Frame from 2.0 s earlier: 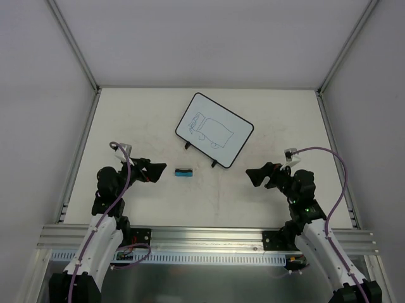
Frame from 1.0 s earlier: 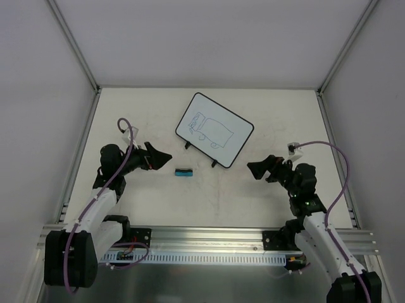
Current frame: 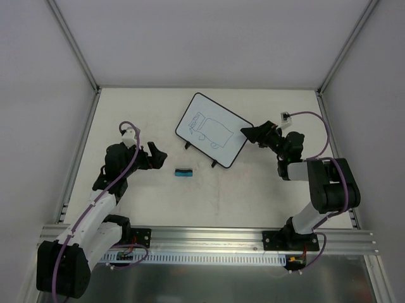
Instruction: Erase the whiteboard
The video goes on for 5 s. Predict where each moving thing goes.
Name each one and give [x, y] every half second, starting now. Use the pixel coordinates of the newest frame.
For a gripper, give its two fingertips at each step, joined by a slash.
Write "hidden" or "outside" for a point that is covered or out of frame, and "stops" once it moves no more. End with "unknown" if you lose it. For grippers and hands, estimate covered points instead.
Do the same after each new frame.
blue eraser: [184, 172] [184, 172] [184, 172] [184, 172] [184, 172] [184, 172] [184, 172] [184, 172] [182, 170] [172, 161] [160, 167]
left gripper: [159, 169]/[167, 155] [162, 170]/[170, 158] [168, 174]/[177, 163] [173, 177]/[181, 168] [177, 178]/[184, 169] [180, 179]/[189, 171] [181, 181]/[192, 175] [180, 179]/[191, 175] [179, 173]/[186, 168] [169, 162]/[174, 157] [156, 166]/[163, 163]
right gripper: [240, 129]/[252, 143] [241, 128]/[252, 140] [241, 130]/[251, 142] [241, 132]/[249, 140] [241, 132]/[247, 139] [240, 132]/[244, 135] stops

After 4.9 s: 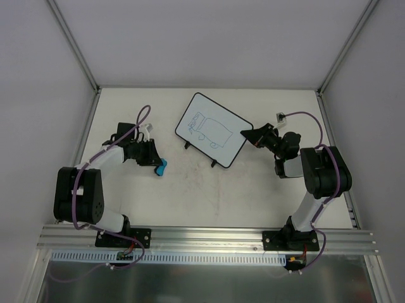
blue eraser: [161, 167] [159, 170] [159, 170] [159, 170] [159, 170] [159, 170] [159, 170] [158, 170] [158, 170] [159, 164] [166, 144]
left gripper: [158, 166]/[163, 163] [150, 168]/[165, 165] [147, 166]/[161, 161] [148, 165]/[159, 155] [155, 166]/[165, 156] [155, 173]/[166, 170] [154, 171]/[165, 172] [154, 170]/[164, 172] [153, 169]/[163, 172] [155, 163]/[163, 165] [161, 144]/[169, 145]

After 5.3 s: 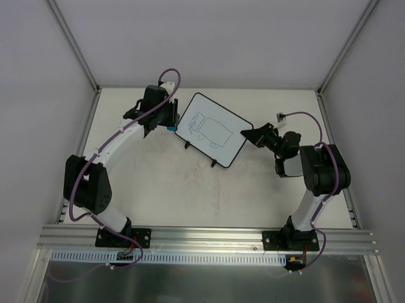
blue eraser: [173, 122] [187, 112] [189, 110] [190, 112] [192, 116] [195, 115] [196, 115] [201, 116] [219, 125] [214, 121] [193, 115]
left gripper: [170, 124]/[177, 125] [182, 116]/[189, 113] [186, 115]/[192, 109] [186, 117]/[192, 111] [189, 120]/[194, 115] [192, 119]/[197, 114] [192, 119]/[198, 113] [198, 122]/[205, 115] [215, 131]/[222, 124] [210, 127]/[217, 120] [191, 119]/[197, 113]

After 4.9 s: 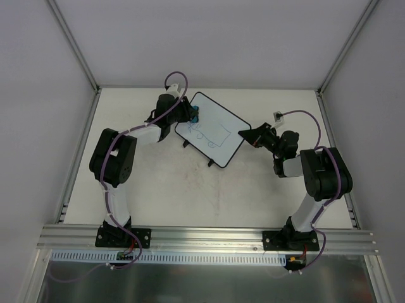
blue eraser: [194, 114] [190, 118] [187, 122] [198, 122] [225, 128] [233, 133] [220, 128] [203, 128] [193, 130] [188, 132] [191, 134]
left gripper: [192, 118]/[197, 112] [188, 122]/[193, 116] [184, 127]/[189, 120] [195, 127]/[201, 120] [222, 133]/[228, 127] [230, 139]/[237, 132] [217, 132]/[223, 126] [200, 131]/[204, 125] [190, 133]/[195, 127] [185, 135]/[192, 130] [188, 137]/[196, 132]

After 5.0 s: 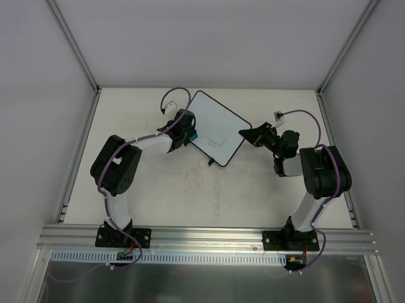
blue eraser: [190, 134] [204, 132] [223, 136] [229, 138] [223, 137] [209, 143] [205, 146] [213, 147] [222, 148] [224, 147] [212, 149]
left gripper: [188, 137]/[196, 132] [201, 136]/[207, 129] [220, 141]/[227, 134] [226, 143]/[233, 136] [221, 140]/[226, 134] [206, 147]/[211, 141] [202, 150]/[209, 144] [209, 151]/[217, 145] [218, 152]/[225, 146] [220, 151]/[227, 146] [208, 153]/[215, 149]

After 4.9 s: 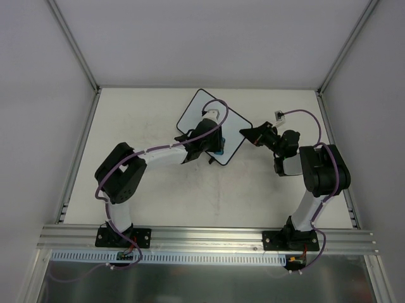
blue eraser: [220, 146] [184, 162] [165, 173] [165, 176] stops
left gripper: [216, 150]/[223, 145] [180, 165]/[188, 162] [161, 175]/[168, 171] [159, 177]/[169, 173] [156, 180]/[172, 174] [157, 183]/[171, 177] [157, 185]/[170, 179] [156, 185]/[170, 179] [156, 185]/[170, 178] [160, 184]/[172, 175] [161, 187]/[171, 175]
right gripper: [239, 131]/[241, 133] [239, 131]/[241, 133] [239, 131]/[240, 133] [239, 131]/[240, 133] [239, 131]/[240, 133] [238, 132]/[242, 136] [236, 133]/[245, 142] [238, 138]/[250, 150] [245, 144]/[257, 159] [255, 155]/[262, 172] [255, 162]/[261, 178]

